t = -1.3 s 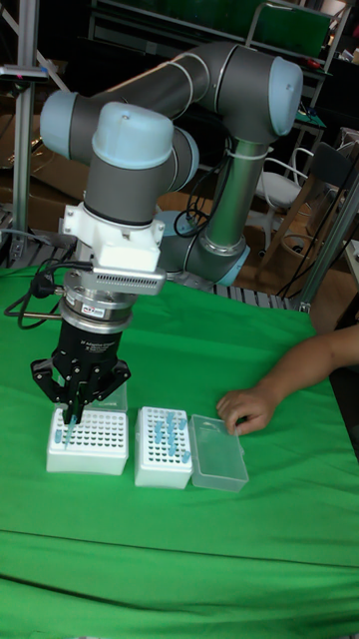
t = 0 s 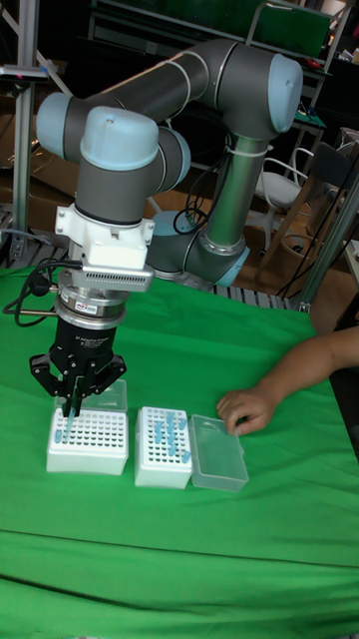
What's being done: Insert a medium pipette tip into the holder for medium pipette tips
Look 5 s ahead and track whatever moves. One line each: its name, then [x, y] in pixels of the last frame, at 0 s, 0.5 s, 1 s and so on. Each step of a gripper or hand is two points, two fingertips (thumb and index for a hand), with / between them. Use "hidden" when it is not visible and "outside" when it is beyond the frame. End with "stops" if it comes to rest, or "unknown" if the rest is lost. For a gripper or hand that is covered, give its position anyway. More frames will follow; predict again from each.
blue pipette tip: [70, 424] [68, 428] [67, 432] [66, 436] stops
black two-finger gripper: [66, 417]/[77, 416] [64, 418]/[78, 417] [62, 419]/[79, 417] [61, 420]/[81, 418] [101, 417]/[118, 416] [141, 413]/[155, 413] [150, 412]/[164, 413] [159, 411]/[172, 412] [165, 412]/[179, 413] [164, 417]/[176, 419] [162, 420]/[172, 422]

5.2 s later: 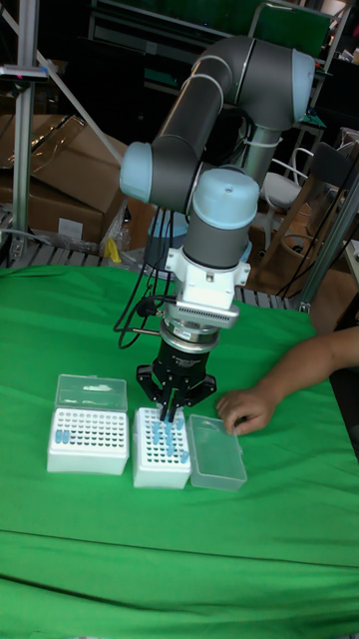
blue pipette tip: [167, 418] [168, 406] [170, 394] [149, 397] [113, 405] [89, 419] [83, 424] [79, 425] [78, 425] [78, 427] [76, 434]
black two-finger gripper: [162, 421]/[171, 422] [164, 405]/[174, 407] [167, 390]/[177, 392] [146, 392]/[156, 393] [111, 399]/[121, 400] [85, 415]/[96, 415] [78, 419]/[90, 419] [74, 420]/[86, 419] [74, 420]/[85, 420] [73, 421]/[86, 420] [70, 422]/[90, 420]

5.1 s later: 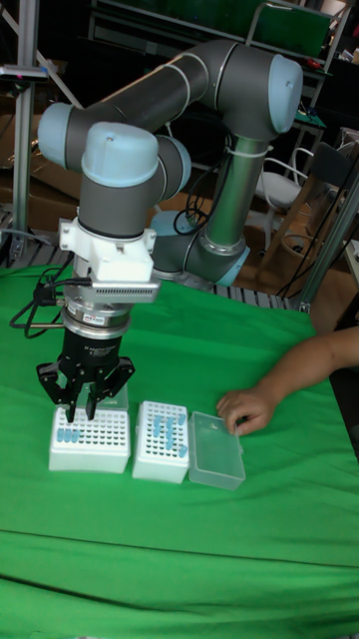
blue pipette tip: [182, 419] [182, 419] [182, 419] [182, 420] [179, 421] [173, 420] [172, 419] [173, 420] [175, 420] stops
black two-finger gripper: [70, 422]/[91, 419] [104, 419]/[123, 417] [138, 415]/[156, 416] [163, 412]/[179, 414] [175, 413]/[191, 416] [175, 418]/[190, 422] [173, 419]/[189, 422] [172, 419]/[187, 423] [172, 420]/[185, 424] [171, 421]/[183, 424] [172, 422]/[181, 424]
human hand: [237, 432]/[232, 433] [237, 432]/[232, 433] [237, 432]/[232, 433] [236, 432]/[231, 433] [231, 425]/[226, 428] [221, 416]/[215, 418] [220, 415]/[213, 418] [222, 416]/[216, 420] [225, 418]/[219, 422] [227, 420]/[221, 423] [227, 420]/[221, 423]

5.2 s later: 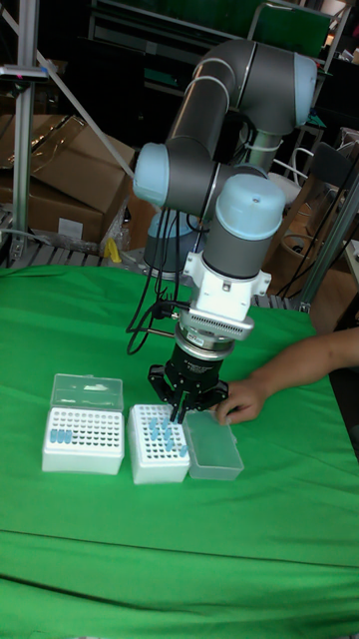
white pipette tip box with clear lid: [182, 444] [184, 444] [185, 444] [188, 445] [194, 449] [197, 451] stops
blue pipette tip: [177, 419] [174, 407] [172, 395] [155, 393] [118, 407] [92, 418] [86, 423] [80, 428] [80, 427] [80, 426] [81, 424]
blue pipette tip: [183, 451] [183, 450] [183, 449] [186, 451] [192, 456] [196, 459] stops
black two-finger gripper: [172, 422]/[181, 423] [171, 406]/[180, 408] [170, 390]/[179, 392] [154, 386]/[164, 388] [117, 399]/[127, 401] [92, 409]/[102, 410] [85, 415]/[96, 416] [79, 421]/[89, 421] [79, 419]/[89, 420] [78, 418]/[88, 418] [79, 416]/[89, 416]
human hand: [227, 421]/[222, 423] [231, 423]/[225, 426] [235, 425]/[229, 429] [238, 427]/[232, 431] [242, 428]/[236, 432] [244, 429]/[238, 433] stops

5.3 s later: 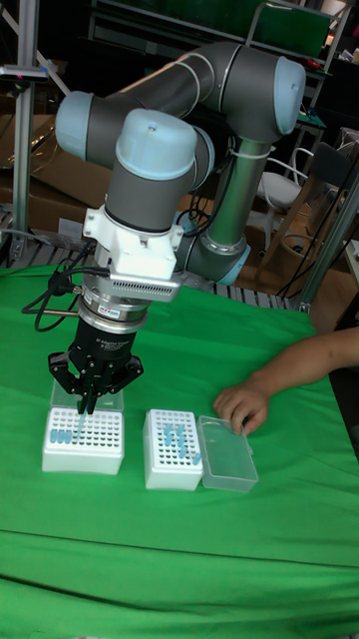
white pipette tip box with clear lid: [197, 451] [197, 451] [198, 455] [198, 472] [195, 471] [193, 468] [192, 463] [190, 458] stops
blue pipette tip: [82, 422] [82, 423] [81, 424] [81, 426] [79, 433] [77, 436] stops
blue pipette tip: [196, 459] [196, 459] [194, 462] [183, 470] [179, 467] [174, 461] [169, 451] [164, 441] [162, 437] stops
black two-finger gripper: [80, 414]/[91, 414] [80, 415]/[90, 415] [79, 416]/[90, 416] [81, 417]/[94, 417] [93, 419]/[109, 418] [109, 421]/[126, 421] [131, 426]/[147, 427] [153, 431]/[168, 433] [160, 435]/[174, 437] [159, 438]/[171, 439] [157, 440]/[169, 441]
human hand: [245, 431]/[238, 433] [245, 431]/[238, 433] [250, 437]/[242, 439] [264, 461]/[254, 462] [246, 460]/[235, 460] [234, 460]/[223, 459] [232, 462]/[222, 459] [231, 463]/[220, 459] stops

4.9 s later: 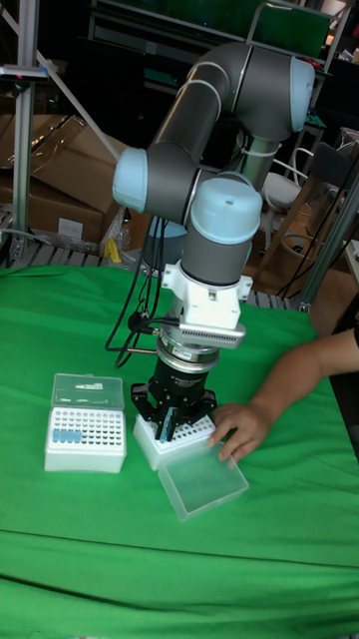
white pipette tip box with clear lid: [86, 426] [86, 426] [86, 426] [86, 426] [86, 426] [90, 424] [96, 421] [100, 418] stops
white pipette tip box with clear lid: [190, 457] [190, 455] [190, 453] [192, 453] [197, 455] stops
blue pipette tip: [63, 436] [63, 436] [63, 436] [63, 436] [63, 436] [66, 433] [72, 429] [75, 425] stops
blue pipette tip: [71, 436] [71, 436] [71, 436] [71, 436] [71, 436] [74, 434] [79, 430] [82, 426] stops
blue pipette tip: [77, 436] [77, 436] [77, 436] [77, 436] [77, 436] [80, 434] [86, 430] [89, 427] stops
blue pipette tip: [163, 437] [164, 432] [165, 426] [161, 417] [155, 407] [140, 407] [117, 411] [99, 413] stops
black two-finger gripper: [157, 440]/[169, 441] [159, 433]/[170, 434] [161, 424]/[171, 426] [158, 413]/[168, 415] [153, 401]/[163, 403] [138, 401]/[148, 402] [115, 404]/[125, 405] [97, 407]/[107, 408] stops
human hand: [231, 464]/[221, 459] [232, 463]/[221, 458] [232, 462]/[222, 457] [205, 437]/[190, 428] [160, 398]/[137, 382] [149, 390]/[128, 376] [144, 390]/[132, 384] [140, 390]/[134, 389] stops

